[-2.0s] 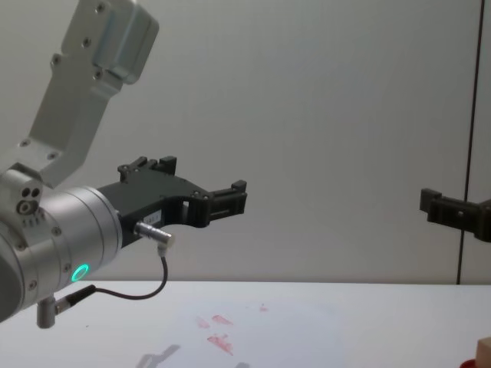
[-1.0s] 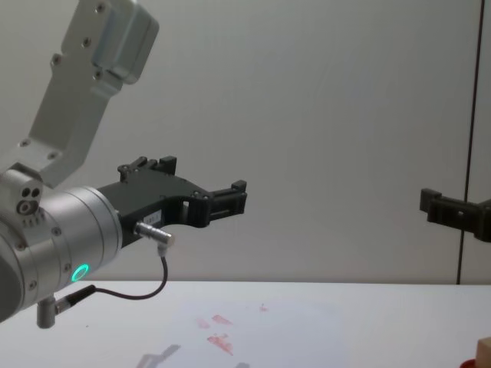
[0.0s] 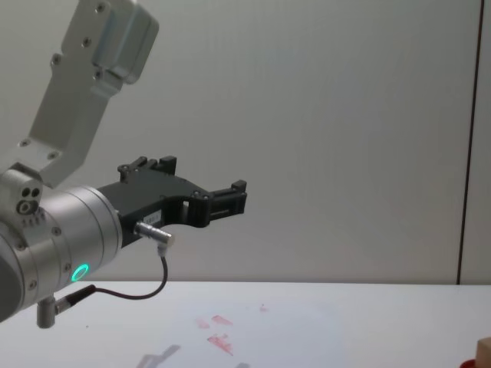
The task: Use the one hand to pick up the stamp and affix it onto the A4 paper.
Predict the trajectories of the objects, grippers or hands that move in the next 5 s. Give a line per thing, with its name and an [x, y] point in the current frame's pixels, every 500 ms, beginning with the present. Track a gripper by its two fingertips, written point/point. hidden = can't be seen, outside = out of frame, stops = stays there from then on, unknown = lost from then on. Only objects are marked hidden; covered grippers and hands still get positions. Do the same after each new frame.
wooden block stamp: [486, 354] [486, 354] [486, 354] [486, 354] [486, 353] [485, 353] [485, 353] [485, 353] [485, 353] [486, 353] [476, 320]
right gripper: outside outside [482, 358]/[489, 331] [459, 364]/[489, 337] [447, 366]/[489, 340] [447, 366]/[489, 341] [456, 365]/[489, 339] [463, 366]/[489, 345] [474, 366]/[489, 351] [486, 366]/[489, 357] [471, 330]/[484, 321]

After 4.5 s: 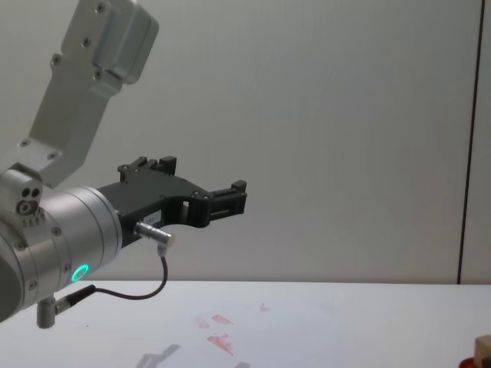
wooden block stamp: [486, 353] [476, 320] [467, 288] [409, 266] [345, 287] [317, 320] [311, 341] [315, 353] [317, 356] [313, 334] [306, 263]
right gripper: [486, 366]/[489, 357] [471, 330]/[484, 321] [456, 293]/[476, 285] [398, 269]/[420, 262] [336, 291]/[357, 284] [308, 326]/[329, 318] [302, 348]/[324, 339] [306, 360]/[327, 350] [308, 364]/[329, 354] [305, 341]/[325, 332] [296, 268]/[317, 261]

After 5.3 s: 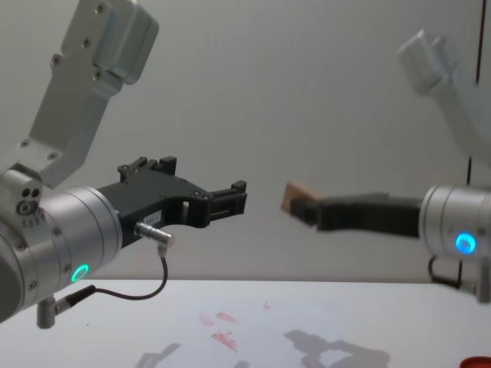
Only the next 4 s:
wooden block stamp: [305, 204] [374, 201] [432, 215] [467, 256] [484, 294] [488, 316] [486, 332] [486, 350] [482, 353]
right gripper: [295, 207]/[315, 202] [363, 205]/[384, 199] [421, 219]/[442, 213] [459, 262]/[477, 255] [484, 302]/[489, 294] [489, 322]/[489, 315] [487, 340]/[489, 332] [475, 353]/[489, 337] [461, 360]/[489, 334]

